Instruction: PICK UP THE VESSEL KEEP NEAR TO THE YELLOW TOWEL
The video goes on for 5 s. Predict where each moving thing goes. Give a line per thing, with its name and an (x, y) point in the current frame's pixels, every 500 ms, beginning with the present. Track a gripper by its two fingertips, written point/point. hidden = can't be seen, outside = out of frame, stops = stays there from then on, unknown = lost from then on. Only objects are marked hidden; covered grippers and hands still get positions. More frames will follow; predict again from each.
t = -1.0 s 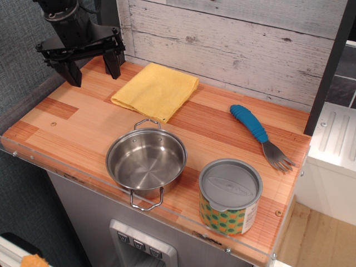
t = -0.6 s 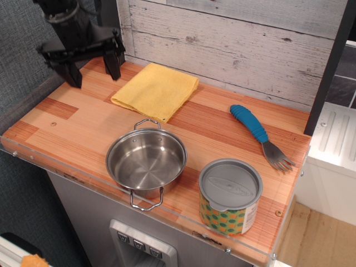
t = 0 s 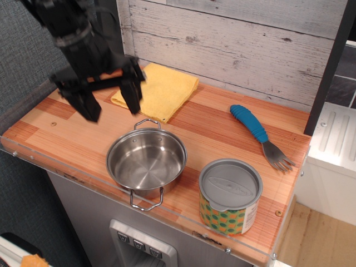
steel pot: (146, 164) (146, 164) (146, 164) (146, 164) (150, 164) (145, 136) (137, 97) (144, 78) (157, 75) (161, 78) (160, 81)
black robot gripper: (94, 121)/(136, 113) (95, 144)/(136, 142) (96, 167)/(137, 170) (102, 175)/(125, 177) (110, 176)/(119, 176) (106, 151)/(116, 149) (102, 122)/(112, 115) (120, 107)/(127, 99) (137, 101)/(143, 93) (137, 102)/(147, 91) (122, 96)/(149, 77)

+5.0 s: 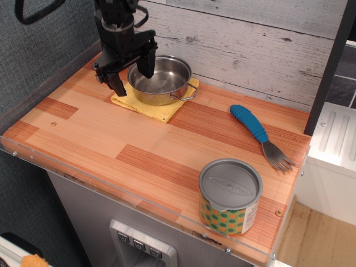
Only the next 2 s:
black robot gripper: (122, 96)/(149, 77) (122, 76)/(157, 59) (136, 67)/(179, 56) (159, 63)/(208, 55) (150, 67)/(206, 61)

